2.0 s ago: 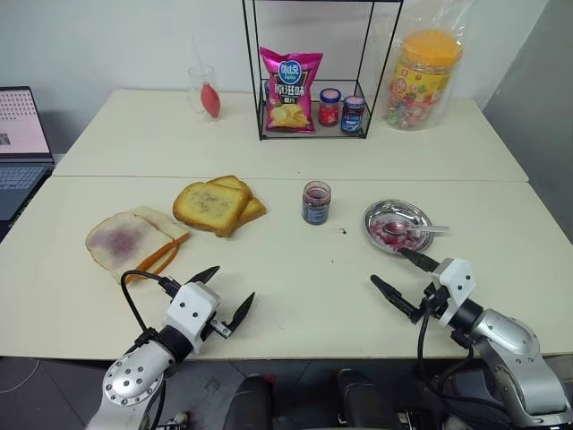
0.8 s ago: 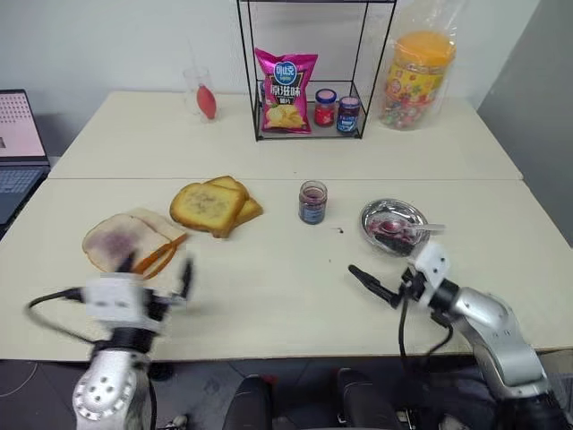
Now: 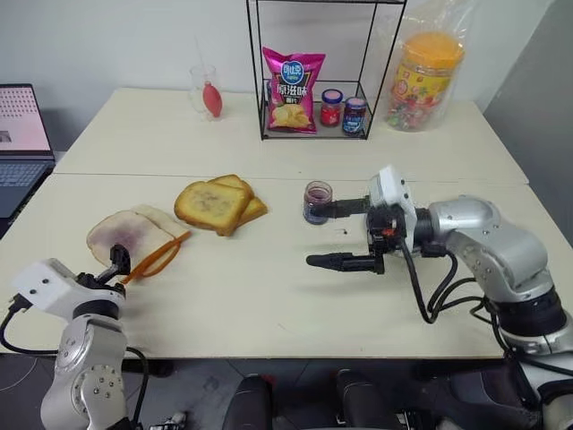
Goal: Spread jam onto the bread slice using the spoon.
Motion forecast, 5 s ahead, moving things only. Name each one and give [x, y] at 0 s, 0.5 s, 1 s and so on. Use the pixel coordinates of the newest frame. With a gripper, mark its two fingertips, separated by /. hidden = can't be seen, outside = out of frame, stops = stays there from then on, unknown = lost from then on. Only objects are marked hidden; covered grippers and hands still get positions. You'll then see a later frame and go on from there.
white bread slice with purple stain: [126, 245] [126, 245] [127, 242] [133, 228] [149, 197] [247, 230] [288, 279] [297, 278] stops
left gripper: [104, 272]/[117, 245] [115, 265]/[121, 240] [111, 260]/[111, 252] [114, 242]/[113, 237] [129, 195]/[130, 190] [226, 222]/[228, 217] [263, 271]/[265, 267] [272, 273]/[274, 268] [258, 274]/[268, 275] [210, 244]/[236, 262] [238, 228]/[262, 269]
right gripper: [310, 211]/[306, 260] [314, 197]/[313, 241] [315, 195]/[312, 238] [316, 193]/[313, 237] [317, 193]/[314, 237] [351, 194]/[344, 234] [363, 223]/[359, 266] [366, 240]/[362, 284] [363, 250]/[358, 295] [361, 238]/[349, 282] [386, 213]/[371, 249]

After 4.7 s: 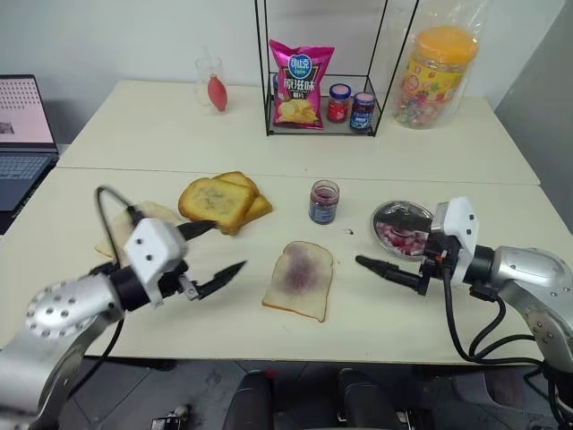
metal spoon: [414, 228] [414, 228] [414, 228] [413, 228] [411, 225] [412, 220] [412, 205] [375, 157] [325, 162] [320, 175] [320, 182]
left gripper: [218, 223]/[247, 261] [251, 231]/[272, 275] [285, 240]/[298, 289] [311, 247]/[317, 302] [309, 249]/[314, 304] [308, 247]/[315, 301] [298, 236]/[309, 285] [256, 204]/[283, 239] [234, 196]/[268, 223] [230, 202]/[264, 227] [235, 203]/[268, 229]
right gripper: [374, 216]/[355, 258] [394, 211]/[381, 244] [414, 207]/[407, 229] [432, 205]/[430, 219] [440, 207]/[437, 219] [444, 202]/[441, 212] [443, 180]/[440, 192] [404, 118]/[402, 134] [333, 123]/[336, 137] [320, 141]/[324, 152] [321, 153]/[325, 164]

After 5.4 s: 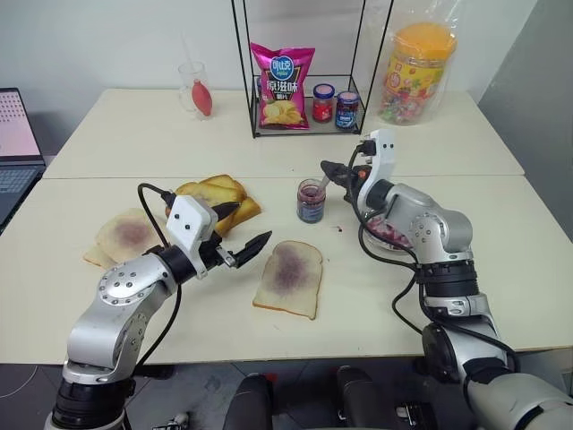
metal spoon: [320, 188] [320, 183] [323, 182] [325, 178] [326, 177] [329, 174] [328, 177] [318, 186] [308, 195] [295, 222] [294, 231]
left gripper: [240, 203]/[272, 230] [244, 200]/[276, 228] [248, 200]/[280, 228] [249, 198]/[280, 227] [250, 197]/[281, 226] [252, 197]/[282, 225] [251, 197]/[281, 227] [244, 212]/[272, 245] [238, 227]/[263, 263] [230, 250]/[251, 288] [236, 255]/[255, 296]
right gripper: [321, 162]/[326, 174] [327, 153]/[330, 165] [335, 151]/[337, 163] [339, 148]/[342, 160] [342, 147]/[345, 160] [348, 145]/[350, 158] [348, 147]/[350, 159] [339, 152]/[342, 165] [330, 157]/[333, 170] [310, 181]/[315, 194] [302, 192]/[308, 204]

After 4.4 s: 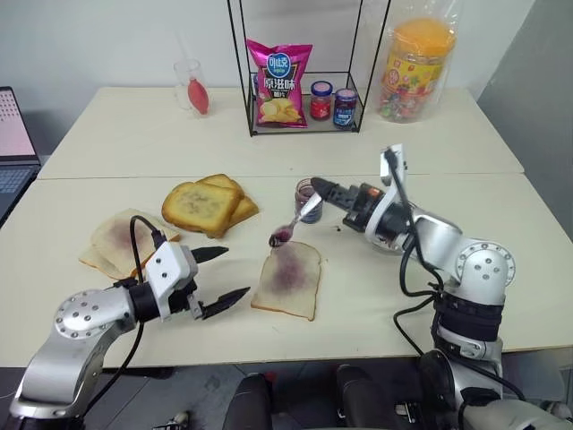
metal spoon: [295, 220] [294, 229] [293, 238] [290, 246] [291, 253] [292, 260] [303, 250] [300, 254] [310, 254] [352, 229] [398, 211]
left gripper: [229, 249]/[251, 287] [235, 254]/[254, 294] [241, 259]/[257, 301] [246, 262]/[261, 307] [247, 263]/[262, 307] [248, 263]/[263, 307] [249, 263]/[263, 307] [248, 262]/[263, 306] [258, 256]/[274, 299] [291, 239]/[306, 285] [329, 223]/[344, 271]
right gripper: [312, 179]/[317, 192] [303, 190]/[310, 202] [295, 200]/[302, 212] [286, 210]/[295, 221] [294, 216]/[301, 228] [303, 223]/[308, 234] [320, 214]/[324, 226] [316, 218]/[321, 229] [327, 221]/[332, 233] [375, 198]/[380, 212] [427, 185]/[428, 199]

